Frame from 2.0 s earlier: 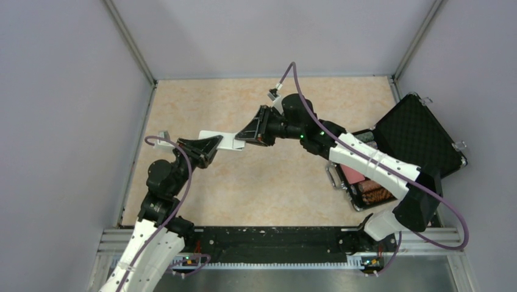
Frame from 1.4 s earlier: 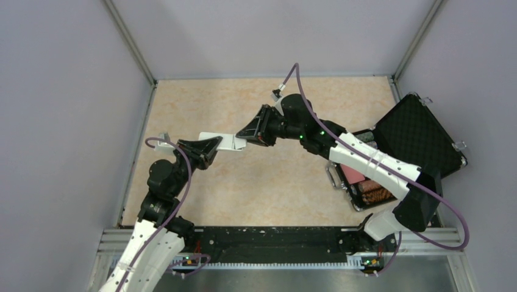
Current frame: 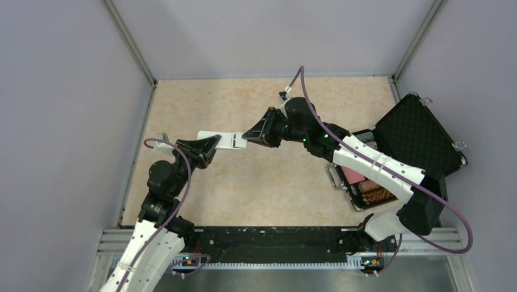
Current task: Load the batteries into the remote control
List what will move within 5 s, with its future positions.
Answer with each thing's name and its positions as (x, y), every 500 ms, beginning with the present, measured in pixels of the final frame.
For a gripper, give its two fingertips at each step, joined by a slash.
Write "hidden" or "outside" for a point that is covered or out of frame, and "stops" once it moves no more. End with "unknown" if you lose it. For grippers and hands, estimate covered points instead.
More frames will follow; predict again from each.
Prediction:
white remote control: (222, 140) (223, 141) (224, 142) (225, 143) (224, 139) (223, 138) (225, 138) (225, 134) (225, 131) (226, 131) (225, 127)
white battery cover: (241, 141) (241, 142) (242, 144) (243, 145) (241, 143) (241, 141) (242, 141) (242, 137) (242, 134) (244, 135) (242, 130)
robot's left gripper: (219, 138)/(219, 135) (220, 137)/(220, 134) (220, 138)/(220, 136) (223, 140)/(222, 138) (221, 136)/(221, 134) (222, 135)/(221, 133) (224, 135)/(223, 133) (224, 131)/(223, 129) (225, 127)/(224, 125) (226, 127)/(225, 125) (224, 122)/(223, 120)
robot's right gripper: (243, 137)/(246, 139) (242, 137)/(245, 139) (243, 139)/(246, 140) (245, 142)/(246, 142) (243, 139)/(244, 140) (243, 139)/(244, 139) (244, 139)/(246, 140) (243, 136)/(245, 136) (236, 136)/(241, 137) (237, 137)/(241, 138) (234, 133)/(236, 134)

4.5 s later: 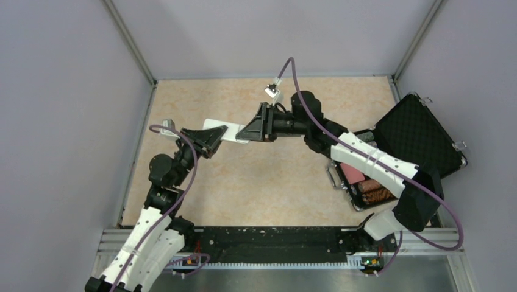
robot's right gripper: (237, 137)/(241, 138) (234, 133)/(236, 134) (230, 134)/(232, 135) (227, 133)/(230, 135) (225, 131)/(229, 135) (224, 130)/(229, 134) (226, 125)/(229, 130) (231, 128)/(235, 134) stops

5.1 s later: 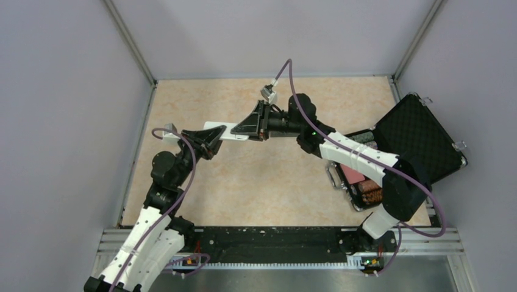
robot's right gripper: (231, 132)/(233, 135) (232, 134)/(233, 135) (230, 133)/(231, 134) (227, 140)/(229, 141) (225, 142)/(228, 145) (228, 134)/(232, 141) (235, 129)/(238, 136) (241, 128)/(243, 133) (242, 131)/(244, 133) (242, 132)/(243, 134) (243, 128)/(244, 129)

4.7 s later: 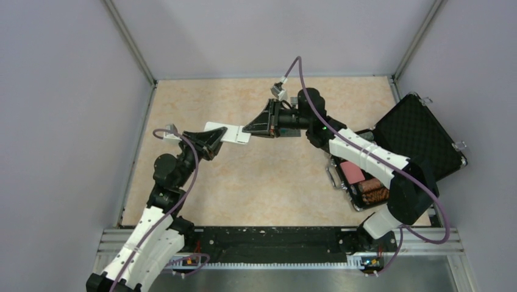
white remote control: (227, 133) (227, 128) (225, 125) (226, 130) (227, 131) (235, 132) (246, 142) (252, 148) (253, 148) (255, 151) (255, 153)
white battery cover: (244, 136) (244, 130) (242, 128) (244, 136) (247, 137) (253, 137) (265, 144) (272, 147) (273, 147) (275, 149) (276, 152)
robot's left gripper: (227, 130)/(226, 128) (227, 124)/(226, 122) (225, 121)/(224, 119) (226, 125)/(225, 124) (227, 127)/(226, 125) (224, 136)/(227, 130) (238, 139)/(241, 135) (249, 149)/(249, 148) (250, 148)/(250, 146) (251, 152)/(250, 150) (251, 153)/(251, 152)
robot's right gripper: (243, 132)/(244, 133) (242, 126)/(243, 127) (237, 125)/(238, 126) (232, 134)/(234, 135) (232, 135)/(233, 135) (238, 136)/(239, 137) (251, 144)/(252, 145) (257, 149)/(258, 150) (258, 148)/(258, 149) (256, 142)/(258, 146) (258, 143)/(261, 147)

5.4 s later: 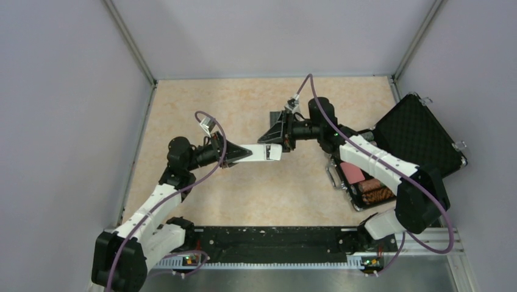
white remote control: (255, 152) (256, 153) (257, 150) (255, 151) (246, 162) (238, 172) (234, 173) (229, 175) (225, 177) stops
white battery cover: (276, 152) (276, 152) (279, 152) (281, 154) (278, 167) (275, 178) (273, 179) (270, 179) (268, 179) hidden hidden
robot's left gripper: (251, 153)/(251, 151) (253, 154)/(253, 152) (255, 152)/(255, 150) (254, 151)/(254, 148) (249, 161)/(250, 159) (240, 172)/(242, 170) (231, 175)/(234, 173) (228, 177)/(231, 175) stops
robot's right gripper: (258, 141)/(262, 146) (261, 140)/(264, 146) (260, 138)/(264, 145) (264, 134)/(268, 140) (269, 138)/(275, 143) (273, 175)/(281, 173) (273, 179)/(284, 174) (265, 183)/(275, 181) (266, 177)/(276, 171) (274, 184)/(277, 172) (270, 185)/(272, 173)

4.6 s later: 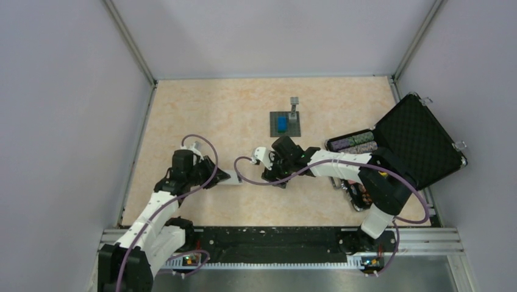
white remote control: (224, 177) (225, 177) (228, 176) (237, 175) (246, 178) stops
robot's left gripper: (226, 178)/(229, 176) (226, 176)/(228, 174) (228, 177)/(231, 175) (237, 175)/(239, 174) (243, 178)/(245, 177) stops
robot's right gripper: (273, 184)/(276, 171) (270, 185)/(272, 174) (270, 184)/(271, 175) (271, 181)/(272, 170) (267, 184)/(267, 173) stops

